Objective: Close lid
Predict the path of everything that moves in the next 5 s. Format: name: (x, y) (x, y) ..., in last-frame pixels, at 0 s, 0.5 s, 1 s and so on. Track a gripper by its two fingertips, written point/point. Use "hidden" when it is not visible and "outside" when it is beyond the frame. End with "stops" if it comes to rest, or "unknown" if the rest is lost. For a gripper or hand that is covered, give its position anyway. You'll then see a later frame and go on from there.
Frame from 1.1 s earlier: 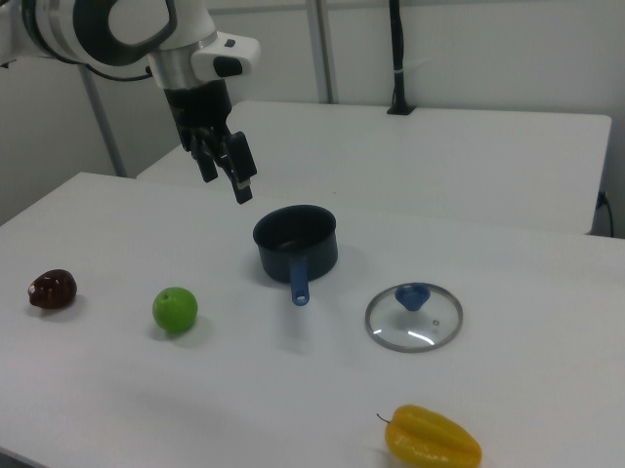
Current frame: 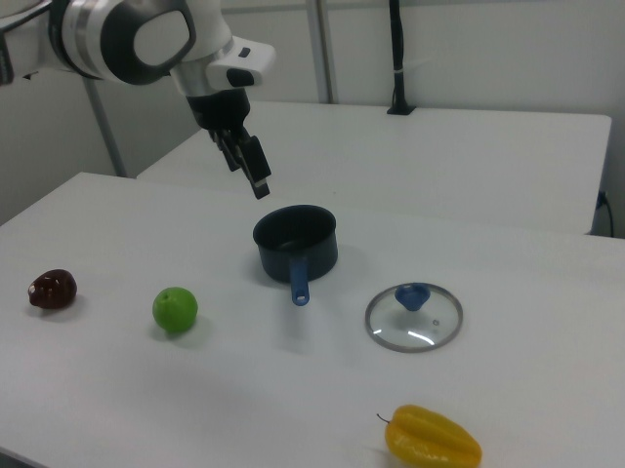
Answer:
glass lid with blue knob: (414, 317) (414, 317) (414, 317) (414, 317) (414, 317) (414, 317) (417, 312) (423, 302) (419, 269) (370, 250) (318, 232)
gripper: (264, 194)/(240, 169) (282, 204)/(269, 174) (344, 223)/(333, 192) (406, 277)/(394, 244) (411, 294)/(400, 262) (418, 311)/(407, 279) (419, 313)/(412, 294) (427, 302)/(419, 282) (427, 270)/(420, 251) (356, 236)/(350, 221) (302, 219)/(298, 204)

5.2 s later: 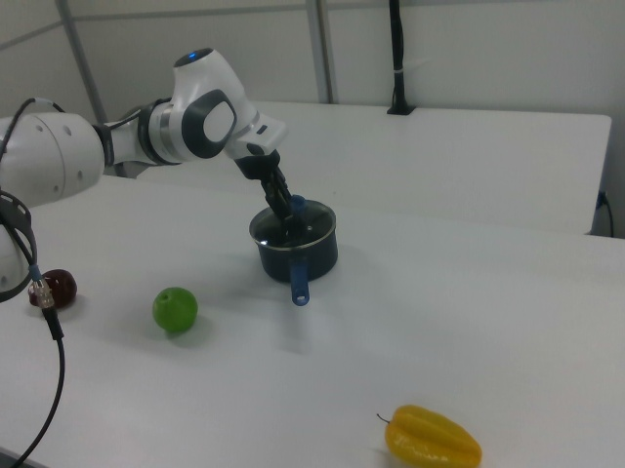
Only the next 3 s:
gripper: (295, 222)/(292, 207) (302, 223)/(300, 207) (296, 223)/(293, 207) (295, 224)/(292, 209) (292, 219)/(288, 194) (263, 193)/(248, 171) (232, 214)/(202, 196)

